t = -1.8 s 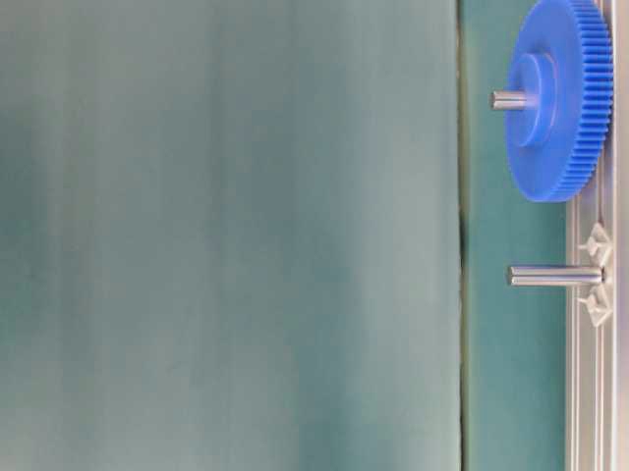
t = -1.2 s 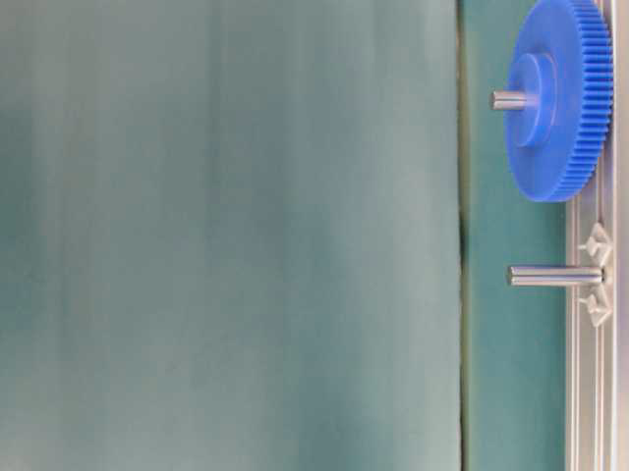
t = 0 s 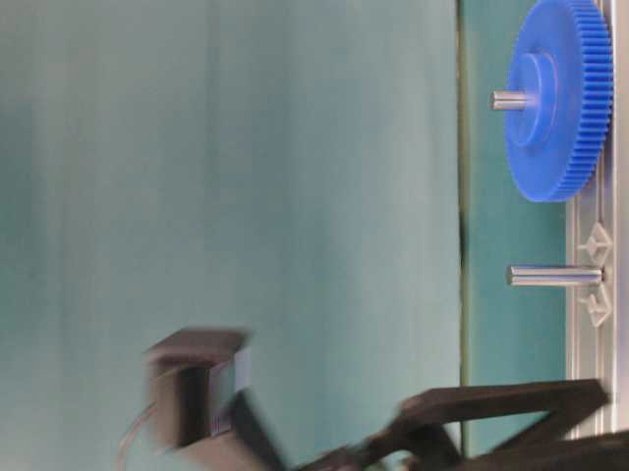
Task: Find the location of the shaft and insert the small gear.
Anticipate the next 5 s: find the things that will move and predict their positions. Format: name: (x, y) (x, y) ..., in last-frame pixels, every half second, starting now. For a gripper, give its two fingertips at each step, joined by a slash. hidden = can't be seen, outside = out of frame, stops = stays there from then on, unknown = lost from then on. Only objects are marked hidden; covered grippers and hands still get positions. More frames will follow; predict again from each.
small blue gear: hidden hidden hidden hidden hidden hidden (508, 301) (501, 281) (507, 264) (508, 262) (507, 273)
robot's left gripper: (564, 345)/outside outside outside outside outside (603, 301)/outside (402, 235)/(437, 255) (437, 225)/(476, 242) (438, 227)/(476, 240) (455, 266)/(494, 283) (458, 288)/(497, 309)

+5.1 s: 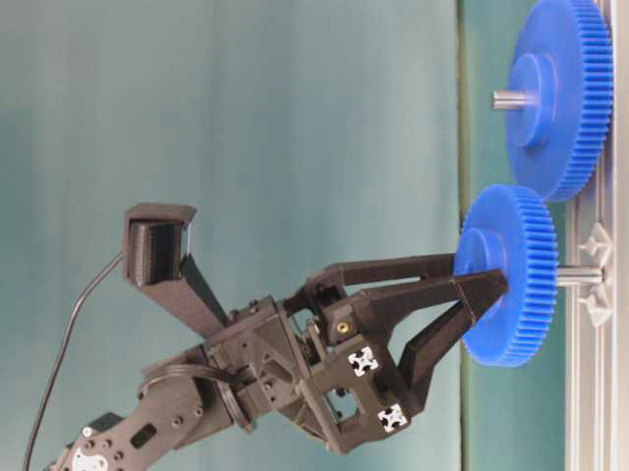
robot's left gripper: (460, 292)/(498, 314) (457, 289)/(496, 310) (465, 290)/(503, 306) (465, 301)/(513, 322) (449, 289)/(494, 305) (302, 243)/(317, 246) (358, 225)/(360, 224) (409, 254)/(410, 254) (432, 268)/(434, 268) (422, 246)/(423, 246) (416, 219)/(418, 219)

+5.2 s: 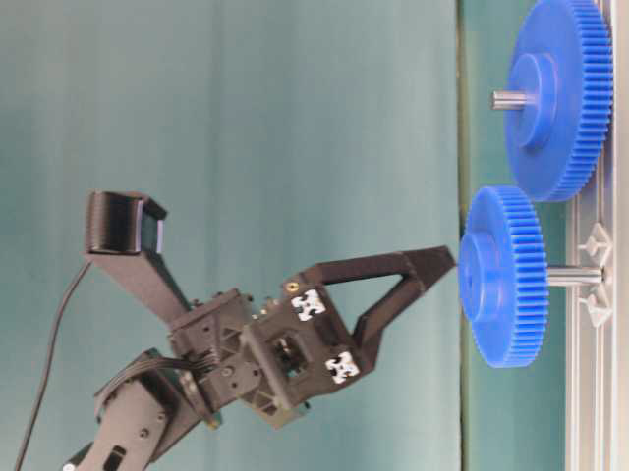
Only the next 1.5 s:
small blue gear: (504, 277) (506, 275) (552, 277) (552, 277)
robot's left gripper: (402, 217)/(403, 216) (446, 230)/(448, 229) (368, 215)/(369, 214) (275, 230)/(275, 230)

